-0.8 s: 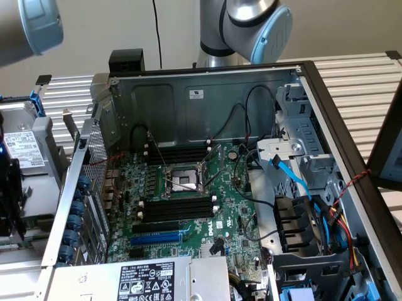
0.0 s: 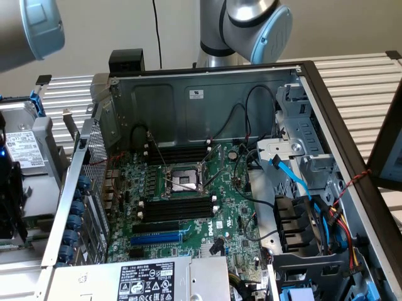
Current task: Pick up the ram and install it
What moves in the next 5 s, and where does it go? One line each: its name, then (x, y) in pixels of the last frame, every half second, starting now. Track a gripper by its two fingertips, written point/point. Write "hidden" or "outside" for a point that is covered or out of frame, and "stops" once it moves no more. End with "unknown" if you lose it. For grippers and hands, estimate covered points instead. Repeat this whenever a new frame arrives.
green RAM stick: (15, 244) (15, 244) (15, 244) (15, 244) (15, 244) (15, 244) (14, 244) (14, 243) (14, 243) (13, 240) (11, 233)
black robot gripper: (24, 243)/(22, 231) (25, 243)/(23, 232) (27, 244)/(25, 233) (29, 246)/(27, 235) (31, 247)/(28, 236) (31, 247)/(28, 236) (30, 245)/(29, 238) (30, 242)/(29, 239) (30, 242)/(29, 239) (28, 239)/(27, 236) (24, 232)/(24, 228)

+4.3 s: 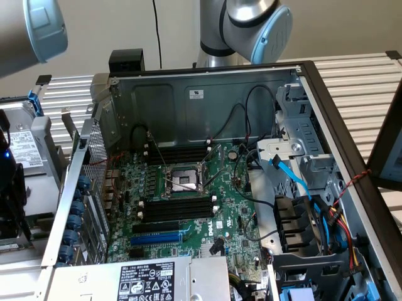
green RAM stick: (14, 243) (12, 236) (10, 229) (8, 222) (7, 215) (4, 200) (2, 183) (1, 177) (0, 167) (0, 156) (0, 150)
black robot gripper: (30, 242)/(29, 239) (26, 235)/(25, 231) (22, 227)/(22, 223) (18, 220)/(18, 216) (13, 212)/(15, 208) outside outside outside outside outside outside

